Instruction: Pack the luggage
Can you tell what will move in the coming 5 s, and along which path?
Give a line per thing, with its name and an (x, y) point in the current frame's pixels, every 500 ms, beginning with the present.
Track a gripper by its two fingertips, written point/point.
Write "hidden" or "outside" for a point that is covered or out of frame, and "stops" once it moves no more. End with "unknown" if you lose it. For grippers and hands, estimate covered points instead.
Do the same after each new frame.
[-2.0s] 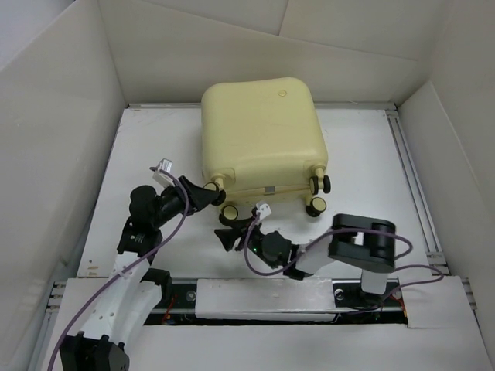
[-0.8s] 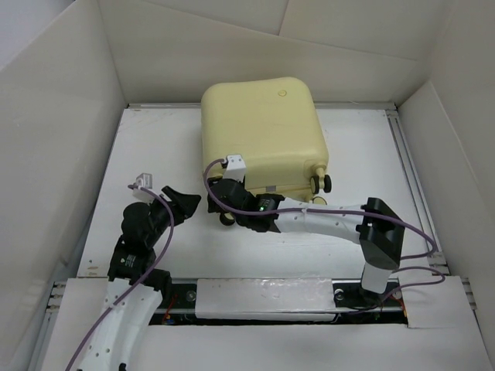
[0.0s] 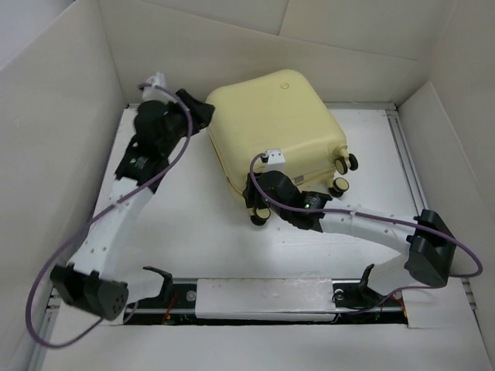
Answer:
pale yellow wheeled suitcase: (275, 136) (275, 135) (278, 130) (279, 129) (280, 127) (282, 126) (282, 131) (282, 141) stops
robot's left gripper: (201, 112)/(212, 107) (202, 181)/(208, 180) (249, 216)/(261, 218) (249, 201)/(260, 201) (258, 193)/(267, 194) (264, 186)/(266, 186) (226, 185)/(229, 184) (246, 204)/(249, 204) (258, 212)/(273, 213) (256, 210)/(269, 211) (263, 215)/(281, 217)
robot's right gripper: (246, 190)/(260, 188) (247, 190)/(260, 187) (256, 184)/(269, 181) (255, 185)/(267, 182) (256, 182)/(268, 179) (258, 176)/(271, 173) (266, 189)/(278, 186) (268, 201)/(279, 197) (265, 202)/(276, 197) (263, 202)/(275, 197) (258, 203)/(270, 199)

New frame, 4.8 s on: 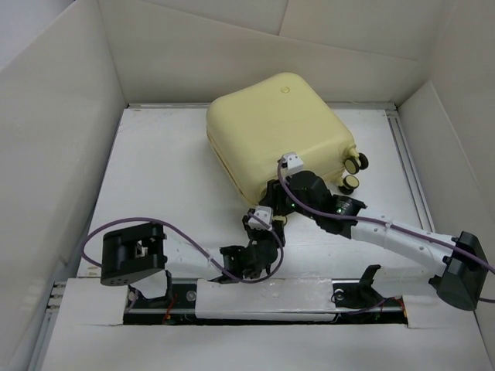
robot's left gripper: (264, 216)/(282, 219) (262, 211)/(278, 212) (270, 207)/(273, 207) (235, 203)/(238, 203) (239, 205)/(250, 203) (254, 207)/(270, 208) (274, 208)/(291, 210) (279, 209)/(291, 211) (283, 205)/(288, 206) (292, 203)/(296, 204) (269, 187)/(276, 188)
robot's right gripper: (259, 203)/(270, 199) (258, 202)/(270, 198) (261, 198)/(273, 195) (267, 204)/(278, 200) (280, 205)/(292, 201) (310, 211)/(316, 208) (285, 235)/(296, 228) (275, 230)/(284, 224) (274, 225)/(274, 225) (235, 233)/(235, 233) (250, 245)/(259, 240)

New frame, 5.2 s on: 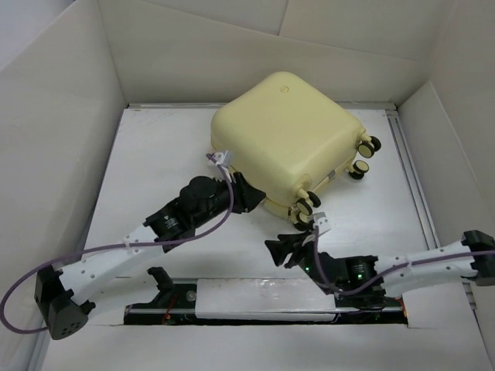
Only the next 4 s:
robot's left gripper: (257, 192)/(265, 193) (273, 222)/(287, 225) (284, 212)/(301, 215) (292, 212)/(295, 212) (289, 211)/(292, 212) (269, 209)/(272, 209) (247, 194)/(249, 193) (188, 187)/(212, 178) (184, 198)/(207, 193)
robot's right gripper: (265, 240)/(277, 235) (296, 206)/(319, 204) (298, 202)/(322, 194) (297, 204)/(316, 195) (294, 205)/(307, 199) (295, 205)/(307, 198) (284, 203)/(295, 197) (259, 211)/(280, 195) (319, 205)/(339, 191)

